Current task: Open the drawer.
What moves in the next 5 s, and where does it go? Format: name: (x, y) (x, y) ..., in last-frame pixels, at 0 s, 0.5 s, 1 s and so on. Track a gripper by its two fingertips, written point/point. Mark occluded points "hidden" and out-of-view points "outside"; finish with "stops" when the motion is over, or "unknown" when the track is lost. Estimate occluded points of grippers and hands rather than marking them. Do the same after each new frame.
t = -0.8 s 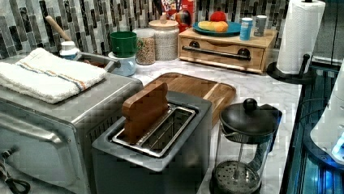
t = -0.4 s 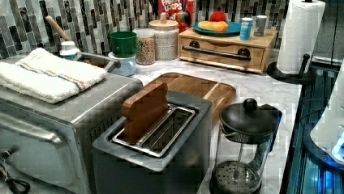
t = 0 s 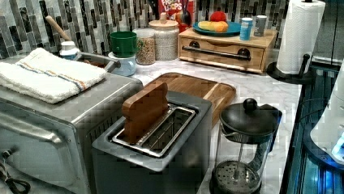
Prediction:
black robot gripper: (157, 19)/(184, 13) (169, 29)/(191, 23) (193, 41)/(208, 30) (206, 43)/(217, 32) (204, 39)/(214, 29) (200, 45)/(208, 35) (203, 55)/(210, 44) (209, 61)/(216, 50) (210, 64)/(218, 53) (210, 66)/(219, 54) (204, 65)/(217, 54)

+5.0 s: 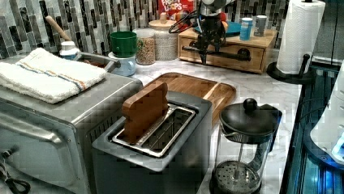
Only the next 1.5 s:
wooden drawer with black handle: (223, 51) (221, 54) (214, 61) (210, 64)
black robot gripper: (204, 65)/(217, 54) (193, 71)/(208, 59) (179, 82)/(194, 70) (173, 87)/(188, 75)

